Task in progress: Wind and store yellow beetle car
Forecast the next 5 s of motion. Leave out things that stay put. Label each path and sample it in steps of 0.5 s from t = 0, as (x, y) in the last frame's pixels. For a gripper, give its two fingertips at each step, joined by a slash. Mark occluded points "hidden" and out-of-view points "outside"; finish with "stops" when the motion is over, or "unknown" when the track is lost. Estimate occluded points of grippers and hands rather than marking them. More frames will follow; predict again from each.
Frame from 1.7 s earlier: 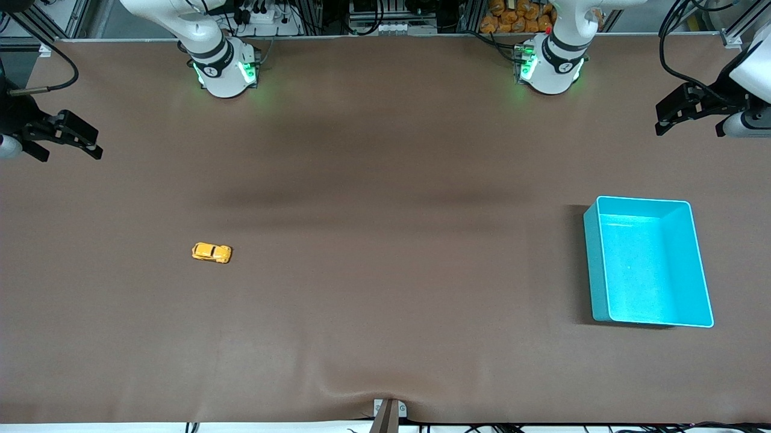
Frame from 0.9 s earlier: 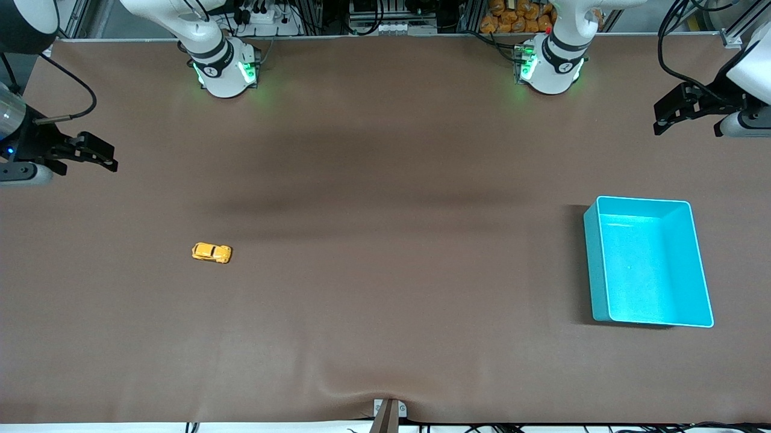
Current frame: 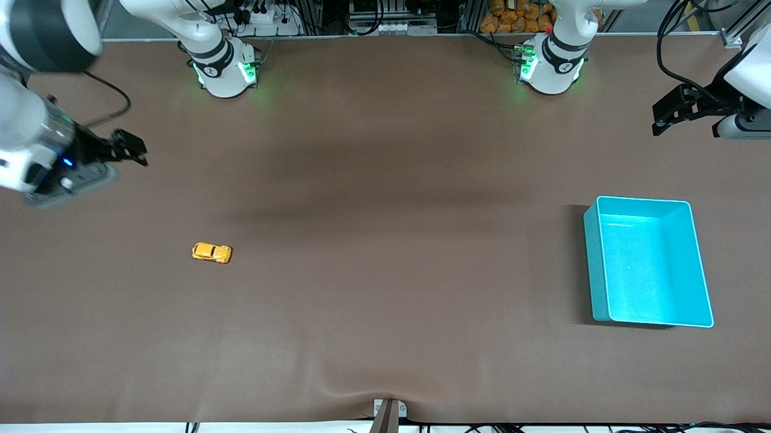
yellow beetle toy car: (212, 253) (212, 253) (212, 253) (212, 253) (212, 253) hidden hidden hidden hidden (170, 250) (128, 246)
robot's left gripper: (657, 132)/(712, 132) (656, 132)/(711, 133) (656, 132)/(711, 133) (656, 132)/(711, 133) (656, 132)/(711, 133) (656, 132)/(711, 133) (656, 132)/(710, 132) (654, 132)/(709, 132) (650, 133)/(704, 133) (633, 136)/(683, 134) (630, 138)/(678, 135)
robot's right gripper: (101, 181)/(145, 162) (149, 222)/(178, 192) (169, 248)/(182, 215) (196, 259)/(203, 232) (203, 259)/(208, 235) (208, 263)/(213, 242) (212, 260)/(215, 246) (215, 258)/(216, 244) (202, 258)/(203, 244) (169, 258)/(170, 244) (126, 252)/(127, 239)

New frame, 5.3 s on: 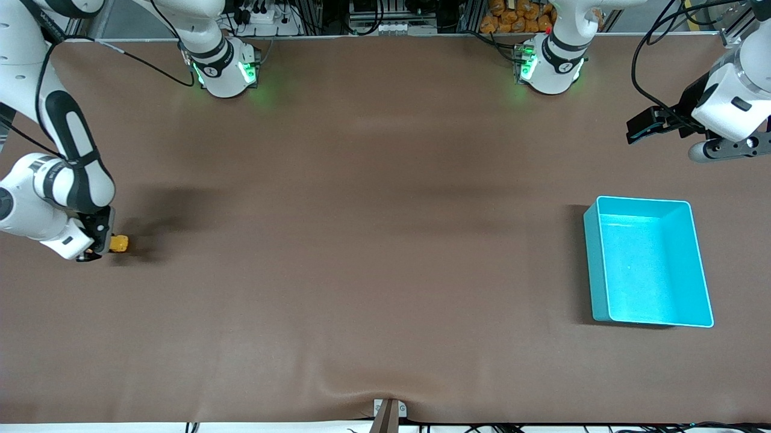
yellow beetle toy car: (110, 243) (100, 243) (97, 242) (137, 245) (307, 245) (552, 240) (549, 229) stops
robot's left gripper: (631, 139)/(679, 133) (631, 141)/(678, 134) (628, 143)/(675, 136) (626, 149)/(673, 141) (625, 157)/(669, 145) (614, 166)/(655, 150) (593, 176)/(630, 157) (579, 190)/(608, 166) (567, 210)/(589, 187) (552, 236)/(567, 213) (547, 237)/(561, 216)
robot's right gripper: (108, 250)/(110, 236) (97, 249)/(99, 236) (92, 249)/(95, 234) (74, 260)/(80, 229) (65, 263)/(72, 231) (61, 265)/(69, 233) (11, 293)/(26, 255) outside/(26, 275) (29, 288)/(70, 251) (41, 253)/(85, 234) (46, 209)/(92, 208)

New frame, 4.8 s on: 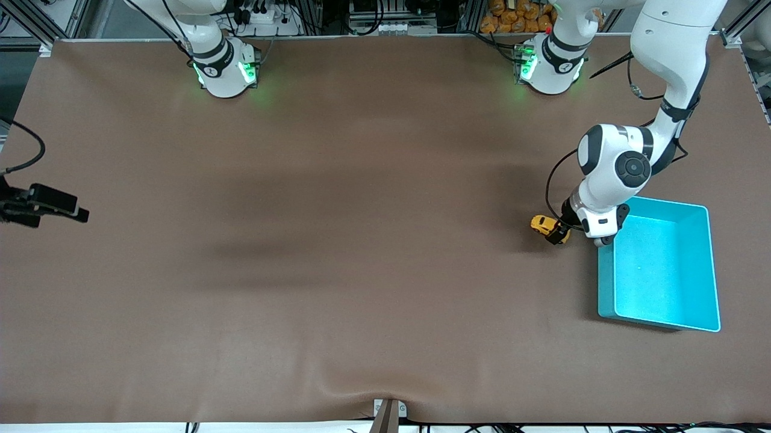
yellow beetle toy car: (549, 229) (553, 233) (568, 239) (619, 248) (648, 256) (650, 260) (645, 262) stops
robot's left gripper: (549, 238)/(564, 215) (549, 234)/(556, 223) (560, 244)/(568, 232) (615, 254)/(626, 244) (649, 260)/(664, 256) (643, 258)/(661, 259) (637, 263)/(663, 268) (652, 243)/(696, 251) (639, 194)/(687, 199) (647, 149)/(699, 152) (653, 135)/(706, 136)
robot's right gripper: (42, 223)/(87, 218) (50, 190)/(97, 190) (58, 161)/(103, 160) (43, 149)/(91, 147) stops

